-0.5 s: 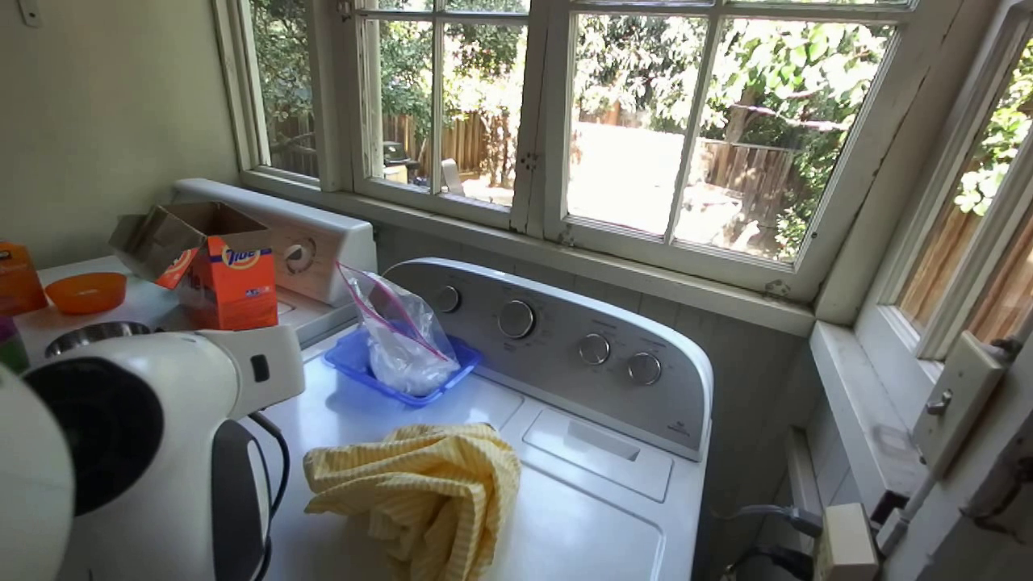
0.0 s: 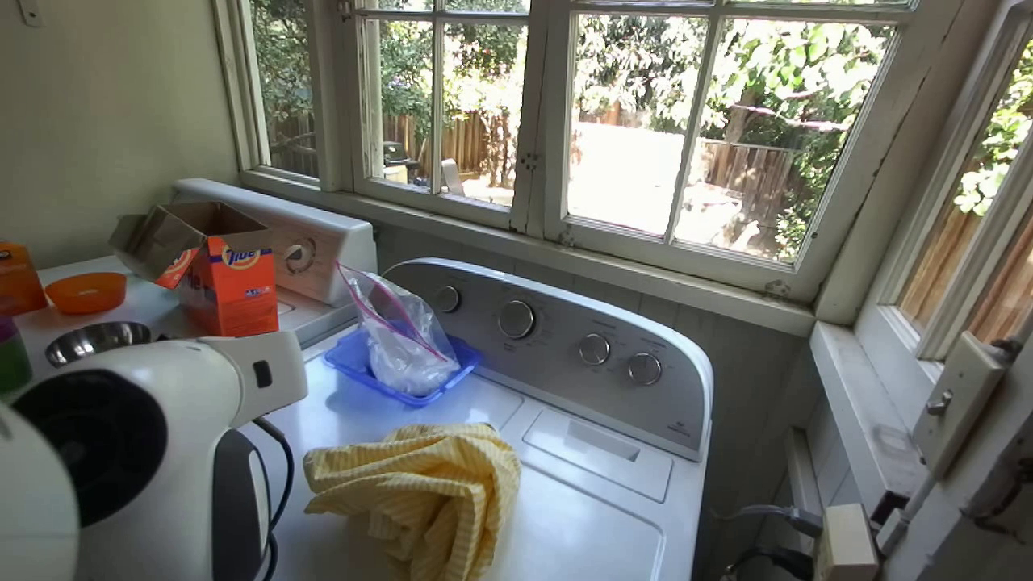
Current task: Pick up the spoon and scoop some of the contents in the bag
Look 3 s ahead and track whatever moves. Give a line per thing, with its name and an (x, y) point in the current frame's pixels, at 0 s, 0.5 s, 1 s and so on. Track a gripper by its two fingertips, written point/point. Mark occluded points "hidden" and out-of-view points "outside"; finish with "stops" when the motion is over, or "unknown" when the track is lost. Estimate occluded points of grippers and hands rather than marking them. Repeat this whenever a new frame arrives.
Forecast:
gripper: (238, 368)/(233, 366) (247, 403)/(243, 401) (241, 418)/(237, 415) (242, 427)/(238, 425) (239, 431)/(231, 426) (258, 443)/(217, 415) (246, 372)/(180, 338)

